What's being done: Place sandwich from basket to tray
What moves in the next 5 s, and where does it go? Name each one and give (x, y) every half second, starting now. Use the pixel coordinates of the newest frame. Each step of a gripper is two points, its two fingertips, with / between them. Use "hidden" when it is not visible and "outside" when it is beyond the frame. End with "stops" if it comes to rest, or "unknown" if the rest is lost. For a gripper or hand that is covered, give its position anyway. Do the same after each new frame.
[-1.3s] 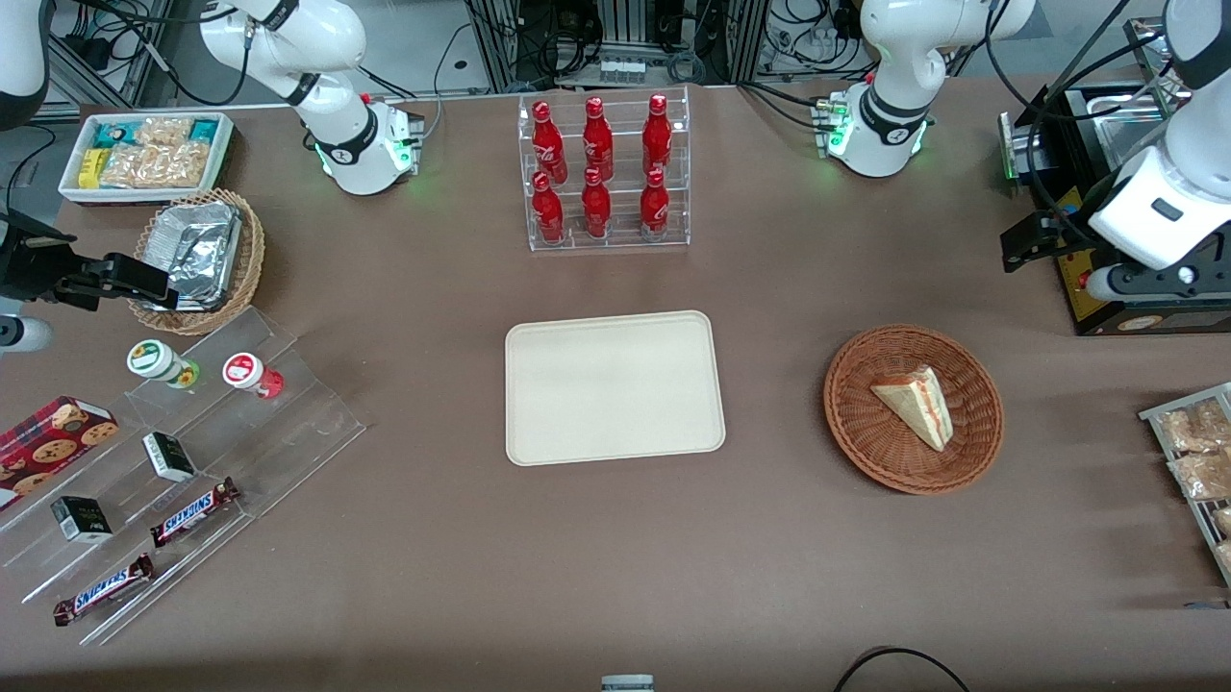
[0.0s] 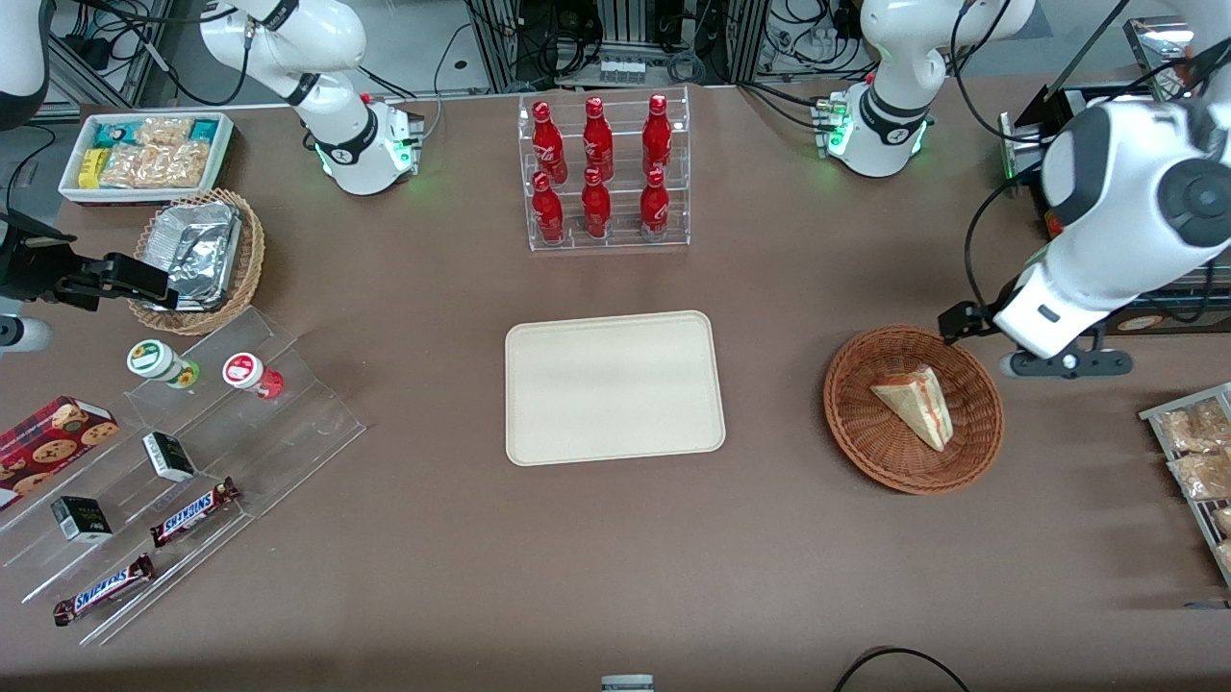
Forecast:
triangular sandwich: (917, 404) (917, 404) (917, 404) (917, 404) (917, 404) (920, 404) (892, 401) (830, 397) (738, 396) (645, 394) (623, 390)
gripper: (950, 337)/(1016, 336) (924, 367)/(982, 358) (914, 395)/(958, 365) (905, 398)/(947, 367) (897, 403)/(935, 373) (902, 397)/(922, 380) (911, 383)/(919, 377) (821, 373)/(830, 370) (720, 358)/(730, 357) (640, 360)/(649, 359) (605, 352)/(614, 352)

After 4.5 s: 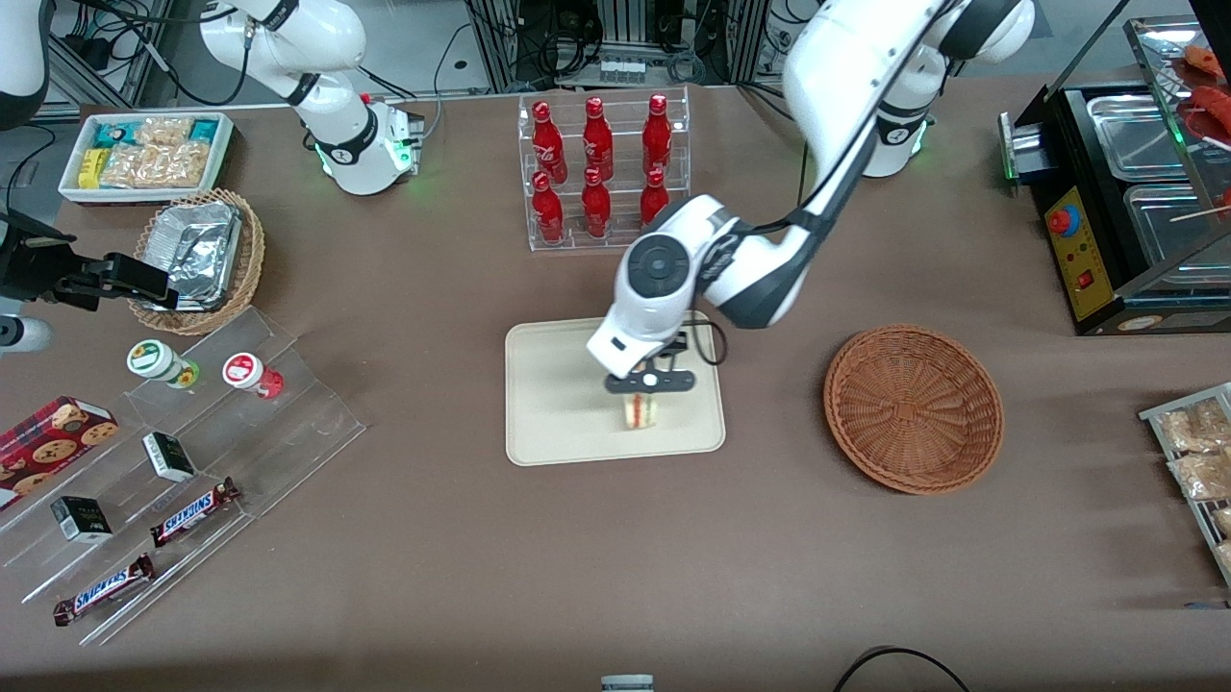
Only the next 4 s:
gripper: (635, 359)/(644, 359) (605, 353)/(614, 353) (612, 363)/(621, 362) (611, 364)/(621, 363) (588, 368)/(635, 361) (601, 359)/(659, 353) (700, 375)/(764, 368) (808, 371)/(874, 371) (886, 323)/(955, 327)

